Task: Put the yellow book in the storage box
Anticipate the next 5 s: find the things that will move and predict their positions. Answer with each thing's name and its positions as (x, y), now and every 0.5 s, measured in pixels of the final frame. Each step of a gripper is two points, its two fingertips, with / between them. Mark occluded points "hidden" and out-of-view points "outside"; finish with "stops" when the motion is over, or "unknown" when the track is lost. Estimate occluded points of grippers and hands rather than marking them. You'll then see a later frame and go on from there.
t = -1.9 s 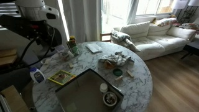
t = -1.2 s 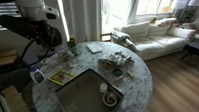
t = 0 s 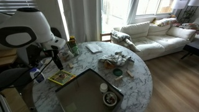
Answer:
gripper: (62, 69)/(58, 62) (60, 74)/(58, 65) (56, 83)/(55, 73) (58, 87)/(58, 77) (61, 88)/(61, 77) (63, 86)/(63, 78) (64, 88)/(63, 77) (65, 87)/(64, 78) (66, 84)/(66, 80) (67, 84)/(66, 80) (67, 85)/(66, 77)

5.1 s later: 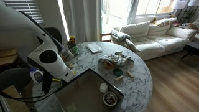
yellow book: (63, 75) (63, 74) (64, 74) (64, 73) (65, 72) (66, 70) (67, 66) (68, 60) (66, 51) (64, 45) (63, 39)
gripper: (68, 85)/(67, 77) (68, 84)/(67, 77) (69, 83)/(68, 78) (69, 80)/(69, 80) (70, 74)/(70, 74) (69, 65)/(69, 65) (68, 56)/(68, 56) (65, 46)/(65, 46) (62, 38)/(62, 38) (61, 28)/(61, 28) (61, 26)/(61, 26)

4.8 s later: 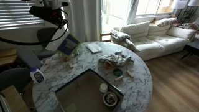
yellow book: (63, 43) (63, 34) (60, 32) (57, 31) (58, 31) (60, 31) (59, 32) (62, 32) (63, 32) (64, 32) (65, 35)
gripper: (61, 29)/(61, 29) (57, 17)/(57, 17) (50, 13)/(50, 13) (51, 19)/(51, 19) (52, 20)/(52, 20) (54, 18)/(54, 18) (57, 21)/(57, 21) (58, 20)/(58, 20) (59, 20)/(59, 20) (60, 20)/(59, 20) (61, 23)/(61, 24)

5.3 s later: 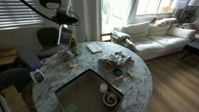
yellow book: (65, 36) (64, 38) (65, 38) (66, 39) (66, 39) (66, 39) (66, 40) (66, 40) (67, 40) stops
gripper: (60, 25)/(60, 25) (61, 27)/(61, 27) (63, 27)/(63, 27) (63, 27)/(63, 27) (66, 29)/(66, 29) (65, 28)/(65, 28) (66, 31)/(66, 31) (68, 32)/(68, 32) (69, 32)/(69, 32) stops

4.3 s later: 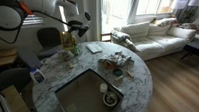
yellow book: (67, 40) (68, 41) (68, 41) (69, 41) (70, 43) (71, 44) stops
gripper: (69, 32)/(69, 32) (69, 32)/(69, 32) (70, 32)/(70, 32) (72, 33)/(72, 33) (73, 35)/(73, 35) (74, 36)/(73, 36) (77, 31)/(74, 34) (79, 24)/(74, 27) (78, 20)/(69, 21) (73, 18)/(63, 17) (71, 16)/(60, 15)

